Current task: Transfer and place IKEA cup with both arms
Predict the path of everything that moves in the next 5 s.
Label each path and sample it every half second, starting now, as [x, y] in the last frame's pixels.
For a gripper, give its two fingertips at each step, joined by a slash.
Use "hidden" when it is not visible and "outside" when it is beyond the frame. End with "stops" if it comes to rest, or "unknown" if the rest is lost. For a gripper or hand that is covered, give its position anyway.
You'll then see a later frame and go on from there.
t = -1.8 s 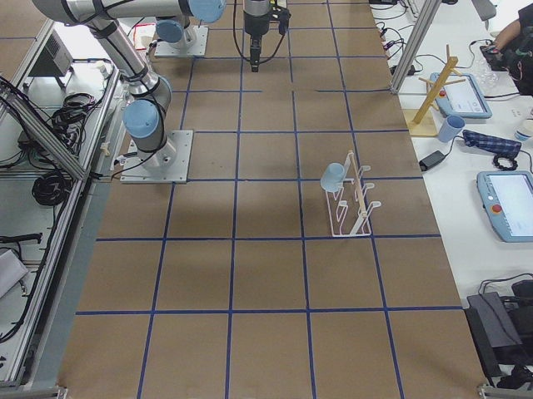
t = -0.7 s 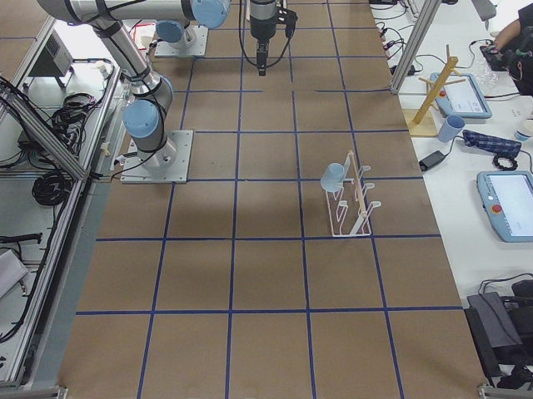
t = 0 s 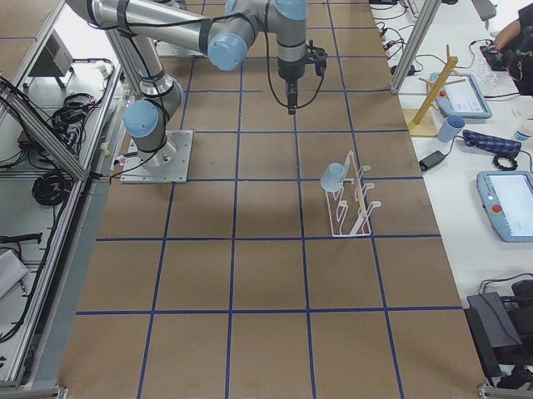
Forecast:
light blue cup: [333, 177] [333, 177] [333, 177] [333, 177] [333, 177] [332, 176] [332, 176] [331, 174] [327, 155] [318, 122] [309, 89]
robot's right gripper: [291, 94]/[292, 113] [309, 125]/[315, 146] [329, 146]/[337, 166] [334, 155]/[341, 176] [334, 161]/[341, 182] [334, 161]/[340, 182] [334, 165]/[338, 180] [334, 164]/[338, 178] [336, 158]/[341, 172] [335, 140]/[341, 155] [315, 86]/[319, 104]

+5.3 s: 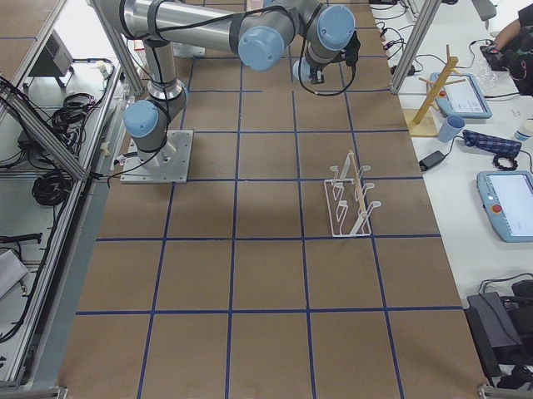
light blue cup: [304, 72] [302, 47] [295, 28] [288, 13] [289, 6] hidden hidden hidden hidden hidden hidden
robot's right gripper: [310, 56]/[312, 76] [306, 38]/[306, 59] [298, 27]/[296, 45] [291, 12]/[290, 30] [292, 5]/[291, 24] [292, 4]/[291, 23] outside/[291, 17] outside/[290, 10] outside/[288, 6] outside/[283, 8] outside/[278, 4]

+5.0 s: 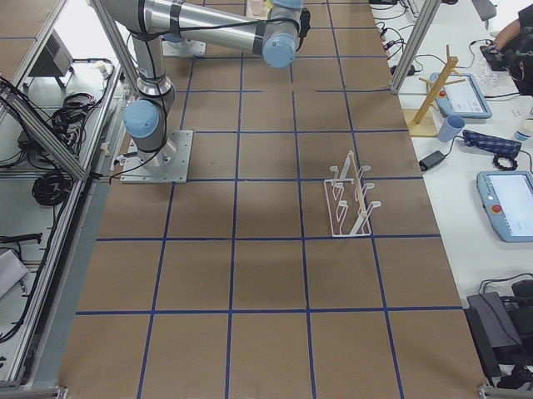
robot's left gripper: outside outside outside outside outside outside outside [274, 2]/[274, 2] outside stops
robot's right gripper: outside/[278, 4] outside/[272, 0] outside outside outside outside/[275, 6] outside/[283, 17] outside/[287, 22] [290, 24]/[288, 52] [287, 59]/[286, 84] [291, 65]/[289, 83]

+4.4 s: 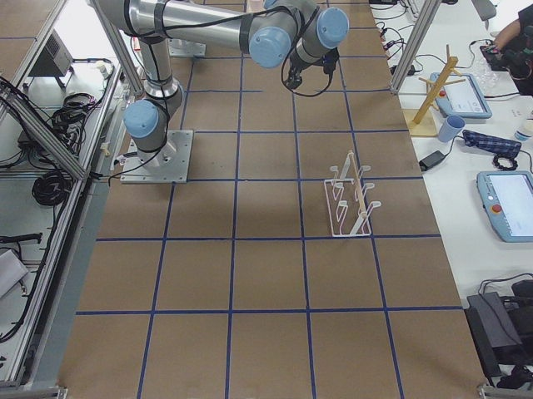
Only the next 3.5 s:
robot's left gripper: outside outside [277, 2]/[277, 2] [277, 3]/[276, 5] outside outside outside outside
robot's right gripper: [288, 56]/[286, 82] [290, 65]/[288, 84] [296, 74]/[293, 90] [285, 66]/[281, 83] [274, 57]/[270, 74] [268, 58]/[264, 75] stops

